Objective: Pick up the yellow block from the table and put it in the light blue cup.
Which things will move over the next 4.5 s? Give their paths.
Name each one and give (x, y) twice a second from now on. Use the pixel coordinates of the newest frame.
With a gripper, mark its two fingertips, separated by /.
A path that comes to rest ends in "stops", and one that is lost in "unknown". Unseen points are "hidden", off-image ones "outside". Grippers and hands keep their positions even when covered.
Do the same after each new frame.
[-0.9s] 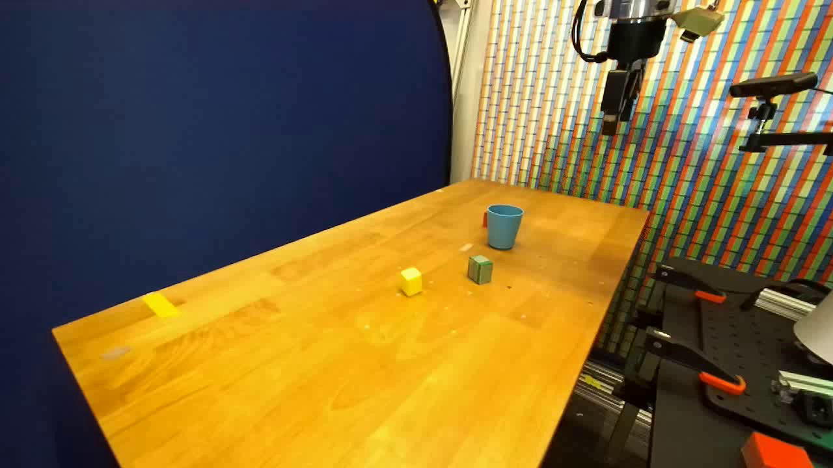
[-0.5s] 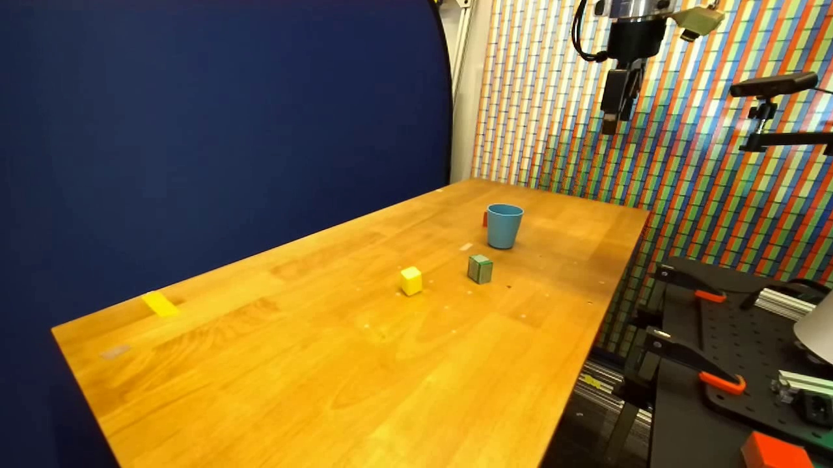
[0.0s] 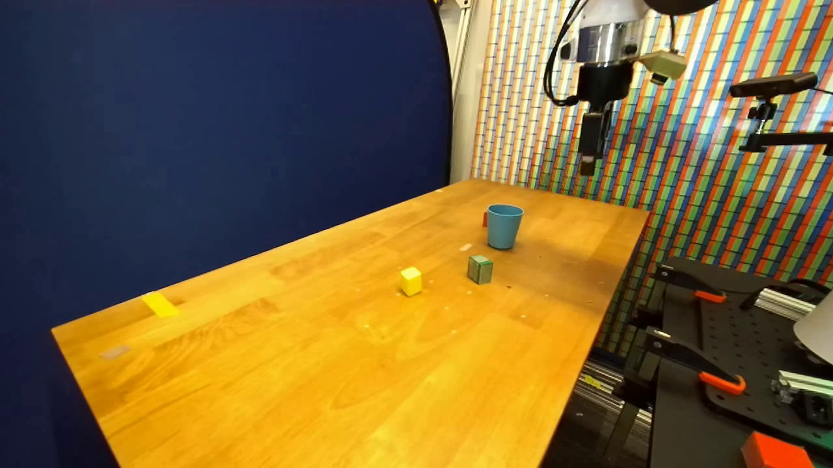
yellow block: (411, 281) (411, 281) (411, 281) hidden hidden (383, 280) (392, 252) (431, 188) (492, 165) (508, 188)
gripper: (594, 159)/(587, 175) (536, 258)/(542, 281) (465, 311)/(474, 341) (413, 297)/(420, 327) (386, 275)/(391, 305) (379, 276)/(382, 299) (387, 266)/(386, 278) (425, 184)/(422, 194) (501, 159)/(495, 168) (518, 192)/(512, 201)

